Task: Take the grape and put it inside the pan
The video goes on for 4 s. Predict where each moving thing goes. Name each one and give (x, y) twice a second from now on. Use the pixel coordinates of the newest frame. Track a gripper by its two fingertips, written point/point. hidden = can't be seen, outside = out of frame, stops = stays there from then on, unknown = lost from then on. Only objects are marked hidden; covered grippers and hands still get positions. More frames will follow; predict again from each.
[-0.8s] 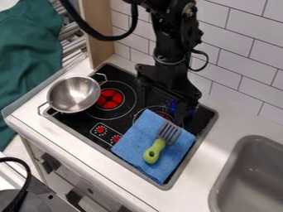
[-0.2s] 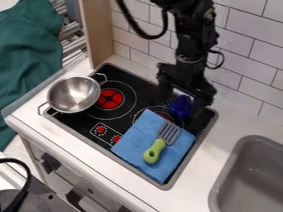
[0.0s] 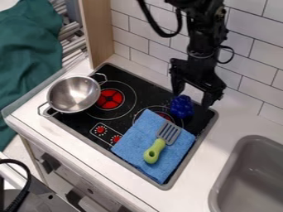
blue toy grapes: (182, 107) (182, 107) (180, 102) (175, 90) (171, 78) (154, 69) (96, 77) (72, 89) (74, 94)
black robot gripper: (176, 95)/(205, 109) (173, 95)/(200, 109) (169, 91)/(195, 106) (163, 83)/(188, 98) (157, 76)/(181, 91) (139, 68)/(163, 84) (82, 79)/(106, 91) (59, 92)/(83, 102) (61, 90)/(89, 100)

